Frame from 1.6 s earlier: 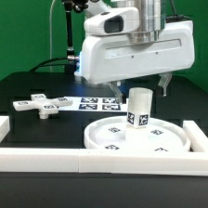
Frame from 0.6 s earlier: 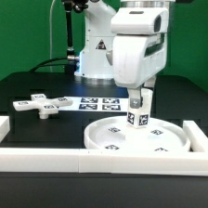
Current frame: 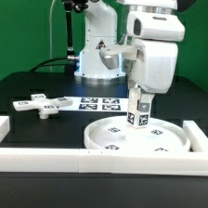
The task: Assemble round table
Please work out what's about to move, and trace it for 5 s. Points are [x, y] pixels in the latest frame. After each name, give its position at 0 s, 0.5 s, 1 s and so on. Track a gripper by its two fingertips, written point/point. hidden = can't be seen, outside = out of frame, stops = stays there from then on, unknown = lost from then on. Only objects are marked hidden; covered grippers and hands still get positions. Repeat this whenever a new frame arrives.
gripper: [143, 110]/[132, 100] [148, 110]/[127, 100] [142, 108]/[130, 101] [139, 108]/[131, 101] [134, 107]/[138, 102] [132, 106]/[144, 102] [128, 105]/[148, 104] [128, 103]/[150, 105] [129, 103]/[150, 107] [135, 104]/[148, 108] [140, 103]/[147, 109]

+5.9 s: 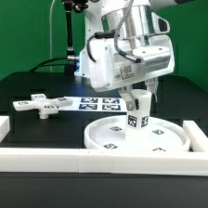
gripper: [149, 104]/[136, 109] [149, 104]/[133, 109] [157, 95]/[142, 105] [151, 93]/[142, 104] [157, 93]/[151, 104] [160, 93]/[159, 103] [148, 94]/[169, 99] [144, 94]/[173, 95] [107, 93]/[137, 90] [91, 94]/[120, 91] [77, 94]/[105, 95]

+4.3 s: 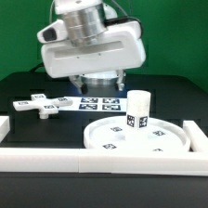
gripper: [90, 94]/[119, 90] [85, 94]/[114, 94] [66, 94]/[94, 95] [61, 94]/[88, 96] [41, 93]/[68, 95] [34, 93]/[61, 96] [24, 96]/[50, 98] [28, 96]/[54, 99] [29, 99]/[55, 102] [30, 101]/[56, 104] [31, 103]/[54, 106]

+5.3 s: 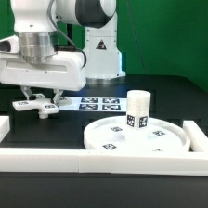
white cross-shaped table base: [43, 105] [63, 101] [104, 84] [118, 77] [133, 71] [139, 70] [139, 72] [138, 77] [136, 84] [135, 89] [136, 89]
gripper: [33, 104]/[51, 106] [58, 101]/[76, 103] [94, 83]/[113, 84] [105, 76]/[125, 77] [127, 67]/[150, 66] [131, 66]/[155, 65] [129, 70]/[154, 69] [126, 75]/[151, 74] [123, 84]/[148, 84] [124, 88]/[149, 88] [124, 88]/[149, 88]

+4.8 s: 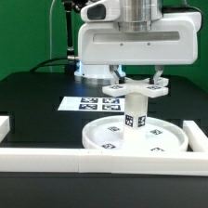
white cross-shaped table base: [136, 89] [136, 89] [136, 88] [138, 89] [140, 89] stops
gripper: [124, 88]/[149, 88] [124, 88]/[149, 88] [128, 87]/[145, 89] [136, 87]/[140, 90] [143, 87]/[136, 91] [147, 86]/[132, 92] [147, 68]/[135, 74] [140, 73]/[146, 79] [136, 72]/[158, 75] [130, 71]/[166, 71] [128, 73]/[164, 70]

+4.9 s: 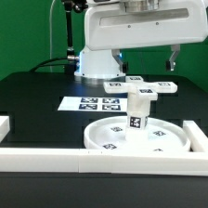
white cross-shaped table base: [140, 89] [140, 89] [140, 89] [140, 89] [140, 89] [138, 89] [137, 89] [136, 90] [136, 90] [139, 91] [141, 92]
gripper: [128, 73]/[165, 70] [131, 76]/[162, 71] [130, 80]/[154, 74] [128, 85]/[152, 78] [126, 90]/[150, 83] [127, 90]/[145, 85] [126, 90]/[145, 86] [123, 89]/[148, 87] [124, 88]/[147, 89] [132, 88]/[146, 92] [136, 87]/[143, 92]

